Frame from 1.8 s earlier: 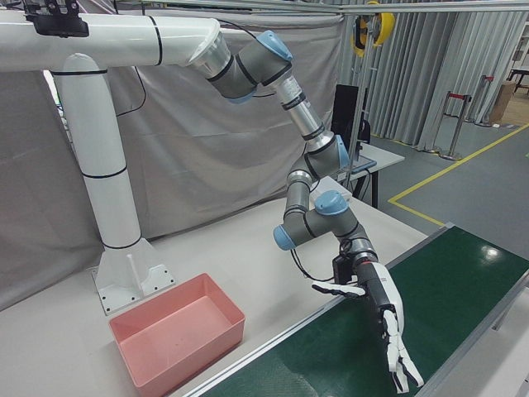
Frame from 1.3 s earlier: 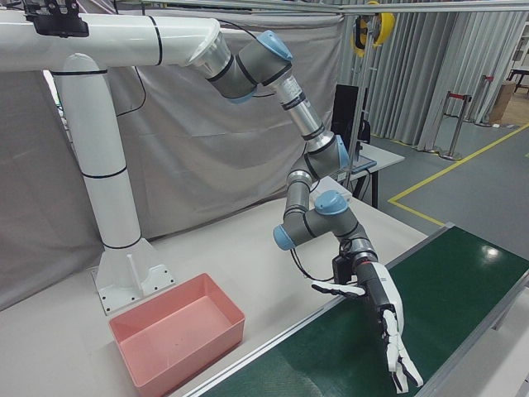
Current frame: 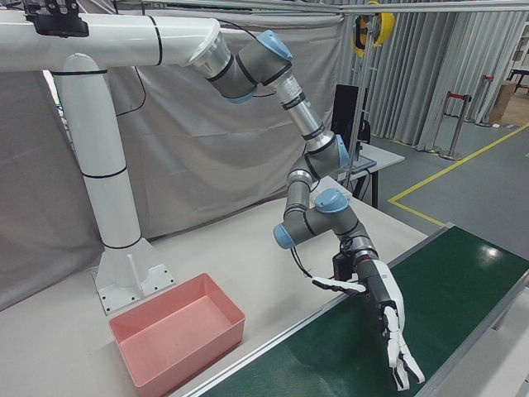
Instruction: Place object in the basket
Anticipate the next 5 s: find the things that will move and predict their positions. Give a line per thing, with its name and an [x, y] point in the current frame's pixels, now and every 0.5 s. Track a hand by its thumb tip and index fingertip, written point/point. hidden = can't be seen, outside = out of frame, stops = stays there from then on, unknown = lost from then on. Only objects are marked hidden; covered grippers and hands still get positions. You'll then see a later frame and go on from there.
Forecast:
white five-fingered robot hand: [312, 280]/[393, 366] [311, 280]/[390, 365] [310, 280]/[389, 364] [311, 278]/[390, 362] [311, 274]/[390, 357] [311, 270]/[391, 352] [311, 268]/[391, 348] [311, 267]/[390, 347] stops

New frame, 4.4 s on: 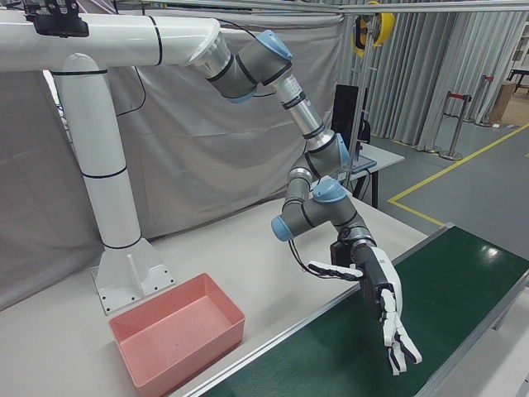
white five-fingered robot hand: [309, 265]/[388, 346] [309, 265]/[387, 346] [308, 265]/[386, 346] [308, 265]/[386, 346] [308, 265]/[386, 345] [308, 264]/[385, 344] [308, 264]/[385, 343] [308, 263]/[384, 343] [306, 261]/[382, 340] [305, 260]/[380, 339] [304, 261]/[378, 340]

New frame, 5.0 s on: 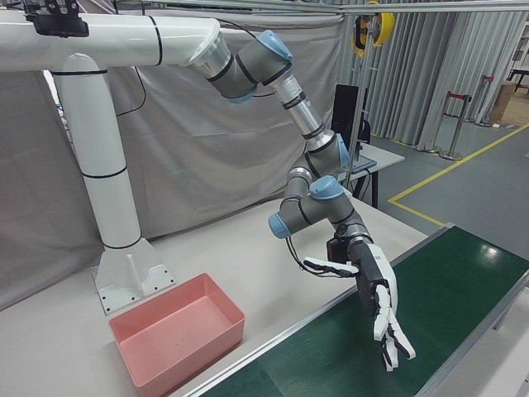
white five-fingered robot hand: [304, 261]/[378, 340] [301, 271]/[374, 353] [298, 281]/[370, 366] [298, 284]/[370, 370] [298, 283]/[372, 369] [298, 282]/[372, 368] [298, 282]/[371, 368] [297, 282]/[369, 367] [297, 283]/[367, 368] [299, 286]/[370, 371] [301, 285]/[372, 371]

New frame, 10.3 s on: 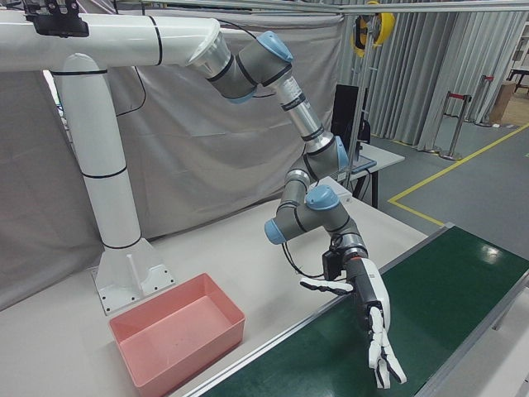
white five-fingered robot hand: [300, 283]/[373, 367] [298, 281]/[372, 364] [298, 280]/[372, 361] [298, 280]/[373, 359] [299, 279]/[374, 357] [301, 277]/[376, 356] stops

